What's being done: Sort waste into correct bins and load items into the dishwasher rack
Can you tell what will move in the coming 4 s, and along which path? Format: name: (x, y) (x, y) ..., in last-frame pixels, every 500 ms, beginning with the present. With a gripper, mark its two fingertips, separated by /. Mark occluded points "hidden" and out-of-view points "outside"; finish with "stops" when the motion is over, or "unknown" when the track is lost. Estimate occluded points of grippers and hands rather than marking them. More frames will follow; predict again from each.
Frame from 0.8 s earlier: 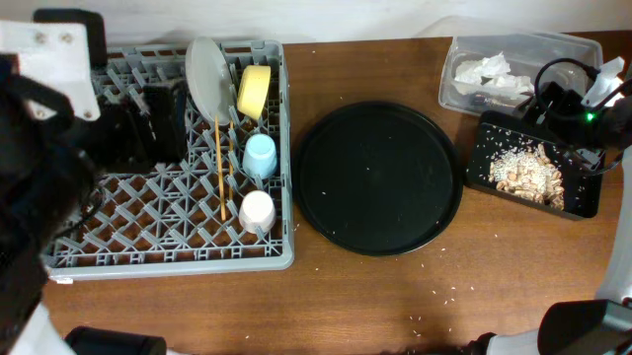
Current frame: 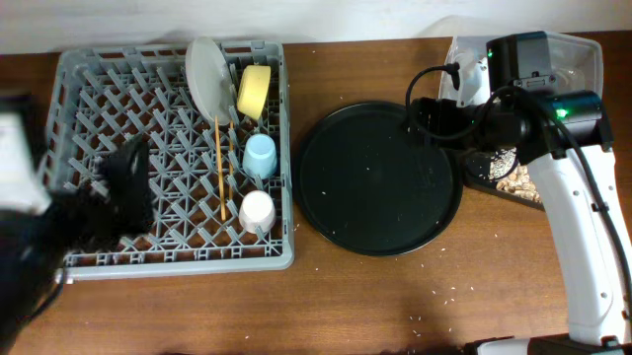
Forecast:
robot's left gripper: (51, 150)/(145, 150) (81, 145)/(165, 144) (79, 146)/(164, 144) (79, 146)/(163, 144) (79, 146)/(163, 144) (53, 228)/(135, 215) (114, 226)/(176, 213) (143, 233)/(198, 223) (143, 233)/(198, 223)
robot's right gripper: (398, 128)/(444, 135) (400, 129)/(448, 134) (419, 185)/(470, 175) (424, 221)/(473, 211) stops

